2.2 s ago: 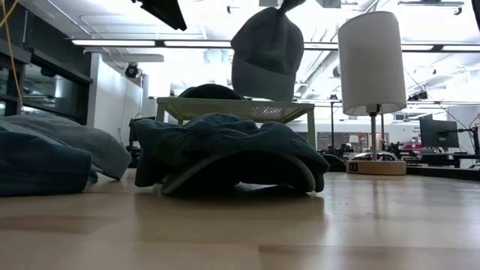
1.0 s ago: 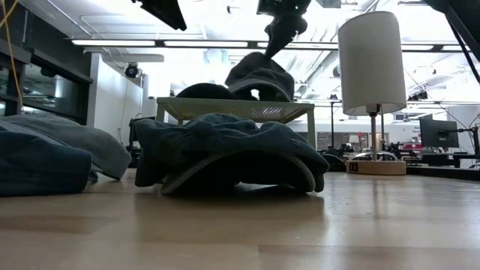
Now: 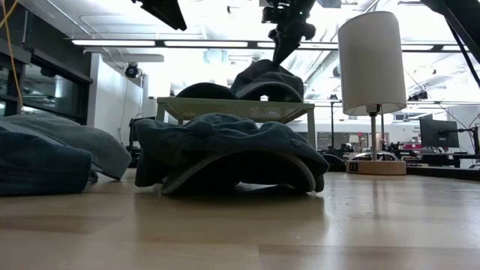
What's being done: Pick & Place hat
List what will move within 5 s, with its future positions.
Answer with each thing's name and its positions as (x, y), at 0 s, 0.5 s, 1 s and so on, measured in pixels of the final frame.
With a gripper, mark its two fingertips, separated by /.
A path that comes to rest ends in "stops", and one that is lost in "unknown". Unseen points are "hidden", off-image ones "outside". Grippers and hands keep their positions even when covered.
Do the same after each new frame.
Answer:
gray baseball cap: (267, 83) (280, 85) (275, 84) (270, 84) stops
robot's left gripper: (179, 29)/(185, 30) (179, 29)/(185, 30) (179, 29)/(185, 30) (179, 29)/(186, 30) (179, 29)/(186, 30) (179, 29)/(185, 30) (156, 46)/(161, 46) (119, 59)/(123, 55) (147, 54)/(150, 47) (173, 81)/(163, 70) (129, 79)/(143, 53)
robot's right gripper: (276, 65)/(275, 65) (282, 68)/(281, 67) (272, 64)/(271, 64) (270, 68)/(269, 68) (273, 71)/(270, 70) (273, 61)/(272, 60) (282, 21)/(281, 24) outside/(292, 5) outside outside outside

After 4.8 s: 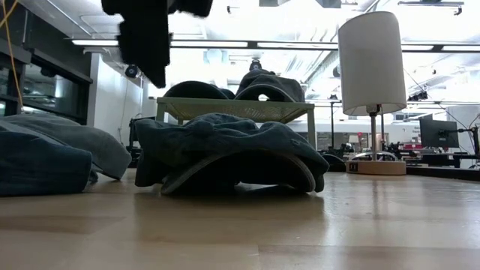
dark teal baseball cap: (229, 149) (229, 149) (229, 149) (229, 149) (229, 149) (230, 132) (223, 100) (200, 37) (226, 9) (234, 8) (242, 7)
faded gray denim cap: (237, 167) (237, 167) (237, 167) (237, 167) (237, 167) (238, 165) (223, 164) (156, 167) stops
robot's left gripper: (159, 85)/(160, 64) (126, 75)/(159, 56) (118, 111)/(156, 97) (124, 134)/(161, 119) (137, 129)/(157, 120) (149, 124)/(150, 123) (172, 35)/(172, 35) outside outside outside outside

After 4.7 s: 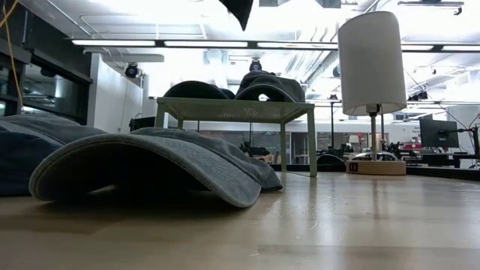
dark teal baseball cap: (238, 8) (245, 6) (252, 4) (258, 3) (265, 6) (271, 8) (275, 8) (279, 6) (280, 6) (275, 6) (274, 7)

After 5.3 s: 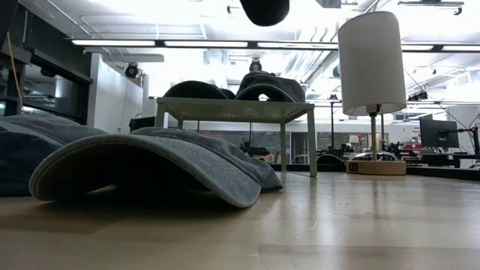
dark teal baseball cap: (265, 9) (259, 9) (236, 11) (223, 14) (194, 16) (200, 11) (204, 9) (204, 9) (206, 9) (212, 8) (205, 5)

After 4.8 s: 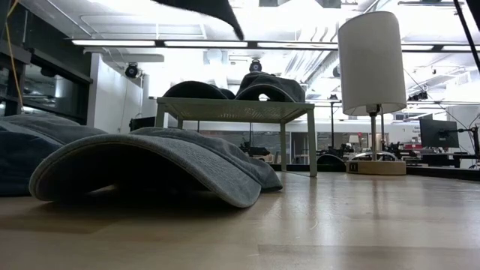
dark teal baseball cap: (206, 5) (203, 5) (206, 8) (211, 11) (226, 13) (230, 14) (232, 15) (232, 15) (229, 15) (211, 31) (202, 30)

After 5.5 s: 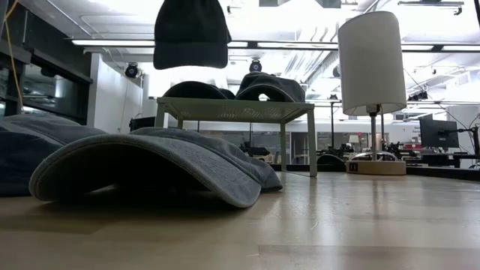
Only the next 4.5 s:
dark teal baseball cap: (192, 30) (194, 32) (197, 41) (197, 45) (197, 50) (197, 57) (196, 69) (199, 75) (199, 78) (199, 79)
robot's left gripper: outside outside (196, 5)/(196, 5) (197, 13)/(197, 13) (198, 21)/(198, 21) (201, 29)/(201, 29) (202, 46)/(202, 46) (206, 60)/(206, 60) (206, 65)/(206, 65) (205, 67)/(209, 64)

